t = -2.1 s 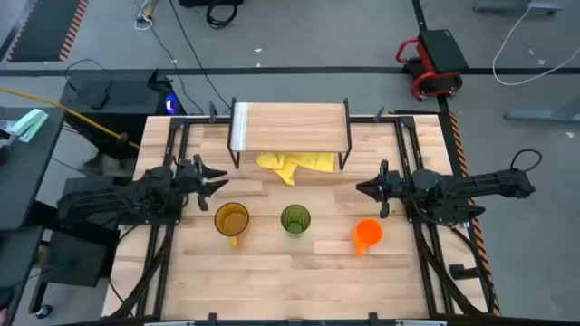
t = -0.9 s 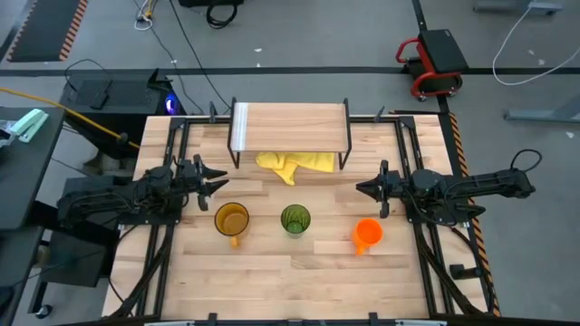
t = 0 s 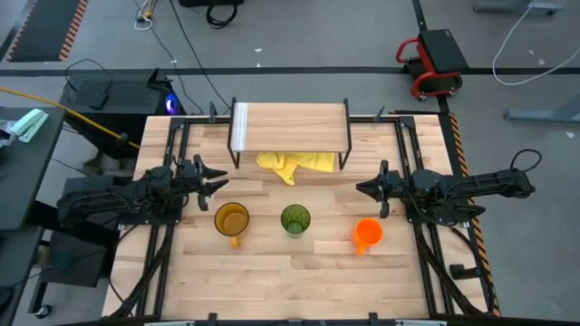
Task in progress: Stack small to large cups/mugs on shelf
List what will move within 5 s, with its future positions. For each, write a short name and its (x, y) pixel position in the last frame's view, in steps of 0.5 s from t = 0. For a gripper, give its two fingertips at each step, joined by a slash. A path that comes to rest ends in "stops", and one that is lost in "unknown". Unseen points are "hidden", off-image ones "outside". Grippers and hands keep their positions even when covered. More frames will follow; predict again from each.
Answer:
robot's right gripper: (356, 188)/(356, 185) (356, 188)/(356, 185) (356, 186)/(356, 184) (361, 177)/(361, 175) (375, 179)/(374, 177) (367, 187)/(365, 184) (348, 185)/(349, 183) (366, 198)/(367, 196) (365, 213)/(366, 210) (363, 218)/(365, 215) (363, 220)/(364, 217)

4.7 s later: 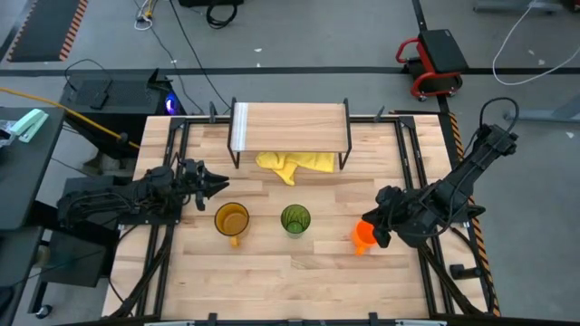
robot's right gripper: (363, 219)/(364, 217) (363, 220)/(364, 217) (362, 219)/(364, 217) (365, 228)/(367, 226) (376, 229)/(379, 226) (376, 226)/(381, 223) (378, 228)/(383, 225) (378, 231)/(383, 228) (378, 227)/(380, 226) (376, 226)/(376, 226) (372, 226)/(372, 226)

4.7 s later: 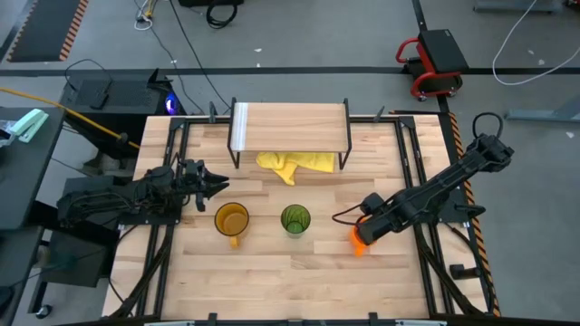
orange plastic mug: (364, 235) (358, 220) (353, 204) (347, 168) (329, 136) (325, 125) (324, 124) (322, 124) (322, 124) (322, 121) (324, 119)
robot's right gripper: (375, 226)/(375, 226) (372, 222)/(372, 222) (365, 191)/(366, 191) (358, 154)/(358, 154) (336, 122)/(336, 122) (329, 111)/(329, 111) (328, 112)/(328, 111) (327, 111)/(327, 110) (326, 112)/(328, 110) (329, 109)/(331, 105) (331, 104)/(335, 99)

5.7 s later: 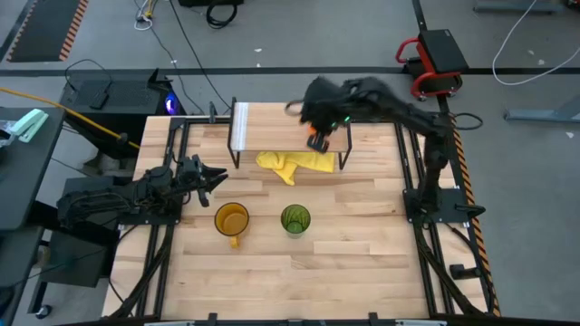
robot's right gripper: (312, 128)/(312, 127) (313, 133)/(313, 133) (314, 130)/(314, 130) (312, 131)/(312, 131) (314, 132)/(314, 132) (318, 132)/(318, 132) (318, 132)/(318, 132) (318, 132)/(318, 132) (318, 132)/(318, 131) (315, 132)/(315, 131) (319, 161)/(320, 159)

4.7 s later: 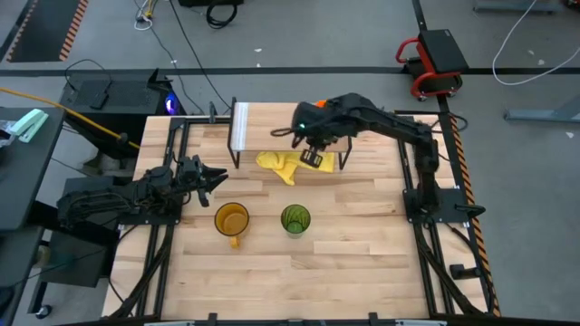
robot's left gripper: (227, 171)/(228, 175) (227, 171)/(228, 175) (228, 173)/(229, 177) (228, 172)/(229, 177) (228, 174)/(228, 178) (226, 183)/(226, 186) (217, 203)/(219, 205) (220, 209)/(223, 213) (219, 204)/(225, 210) (223, 206)/(228, 212) (225, 209)/(228, 214)
robot's right gripper: (312, 142)/(312, 140) (330, 176)/(330, 174) (350, 202)/(350, 201) (348, 237)/(348, 236) (340, 227)/(340, 226) (343, 220)/(343, 219) stops

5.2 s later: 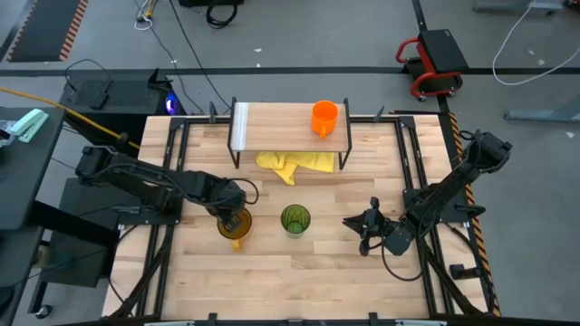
amber glass mug: (235, 225) (239, 233) (242, 240) (245, 244) (245, 245) (246, 245) (246, 245) (245, 245) (245, 242) (247, 230) (251, 213)
robot's left gripper: (228, 212)/(230, 215) (237, 219)/(238, 221) (240, 229)/(241, 231) (240, 230)/(241, 232) (240, 231)/(242, 233) (242, 231)/(243, 233) (243, 231)/(244, 233) (243, 230)/(244, 231) (243, 230)/(244, 230) (245, 218)/(245, 219) (248, 178)/(249, 179)
robot's right gripper: (342, 222)/(343, 219) (340, 229)/(340, 226) (332, 243)/(332, 240) (305, 262)/(305, 259) (274, 276)/(274, 273) (260, 274)/(260, 271) (263, 278)/(263, 274) (273, 273)/(273, 270) (279, 268)/(279, 265) (287, 266)/(287, 266) (315, 251)/(315, 251)

